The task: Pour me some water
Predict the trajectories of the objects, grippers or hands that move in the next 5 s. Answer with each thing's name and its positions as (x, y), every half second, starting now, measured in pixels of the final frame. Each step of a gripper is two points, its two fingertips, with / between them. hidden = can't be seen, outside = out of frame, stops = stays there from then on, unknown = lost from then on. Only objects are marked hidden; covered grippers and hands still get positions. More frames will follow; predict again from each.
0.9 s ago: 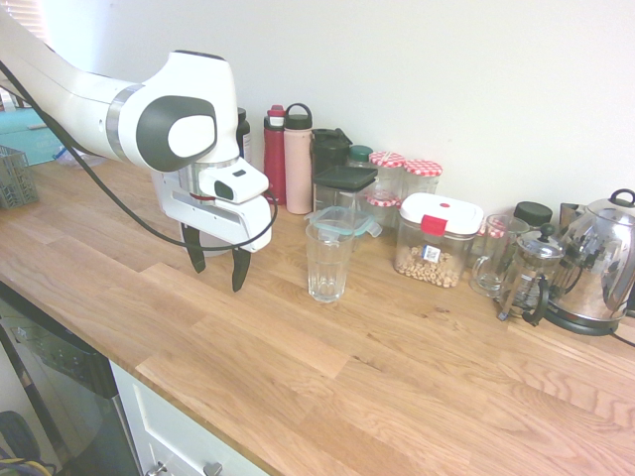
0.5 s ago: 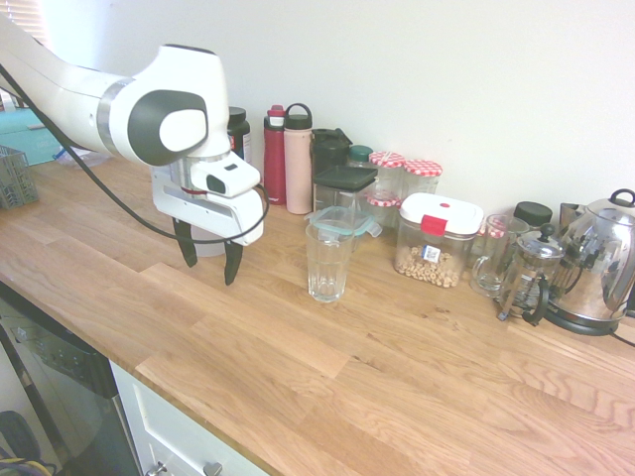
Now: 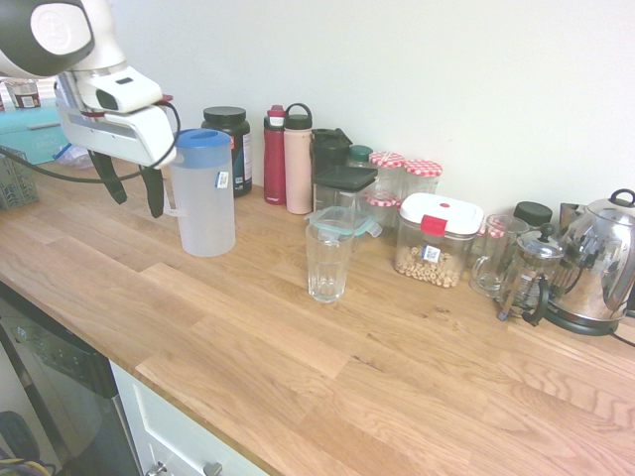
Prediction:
translucent pitcher with blue lid: (200, 192) (200, 192) (200, 192) (200, 192) (198, 192) (196, 189) (202, 170) (256, 152) (313, 155) (370, 170) (412, 207)
gripper: (159, 205)/(124, 194) (179, 184)/(150, 176) (188, 184)/(159, 176) (181, 183)/(161, 177) (173, 179)/(164, 176) (173, 178)/(170, 178) (178, 148)/(174, 148) (254, 131)/(249, 131) (327, 120)/(322, 120) (402, 157)/(397, 158) (438, 183)/(433, 184)

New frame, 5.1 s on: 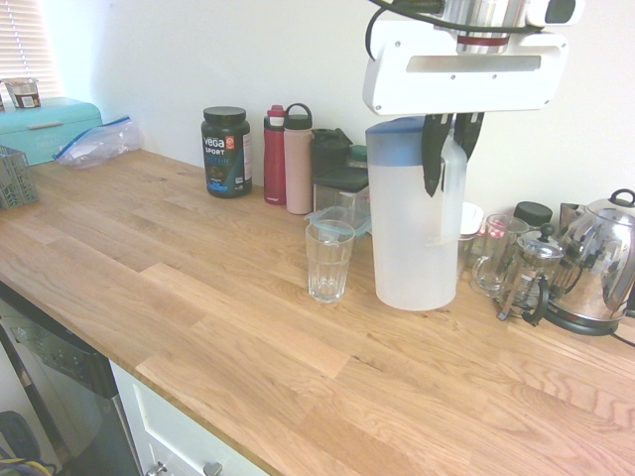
translucent pitcher with blue lid: (417, 212) (390, 252) (376, 267) (383, 271) (390, 268) (399, 256) (401, 249) (390, 215) (380, 180) (271, 146) (195, 122)
gripper: (439, 184)/(433, 184) (411, 219)/(406, 220) (387, 229)/(383, 230) (398, 224)/(394, 226) (390, 217)/(386, 219) (395, 199)/(392, 202) (395, 192)/(391, 195) (390, 196)/(386, 199) (393, 130)/(388, 133) (265, 93)/(260, 93) (173, 107)/(169, 106)

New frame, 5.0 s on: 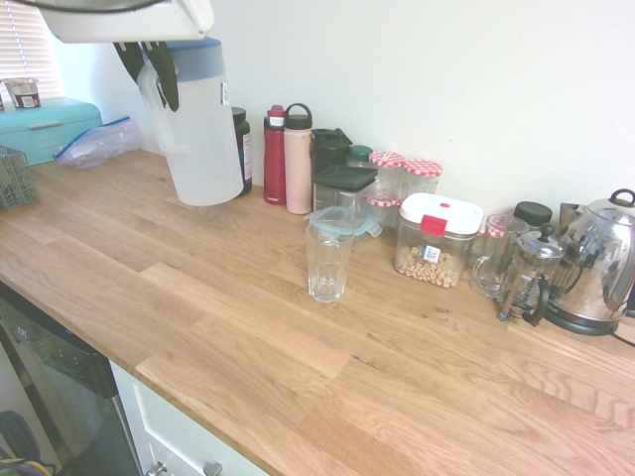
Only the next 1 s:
translucent pitcher with blue lid: (195, 122) (172, 156) (183, 178)
gripper: (173, 107)/(169, 106) (147, 147)/(143, 146) (161, 165)/(158, 165)

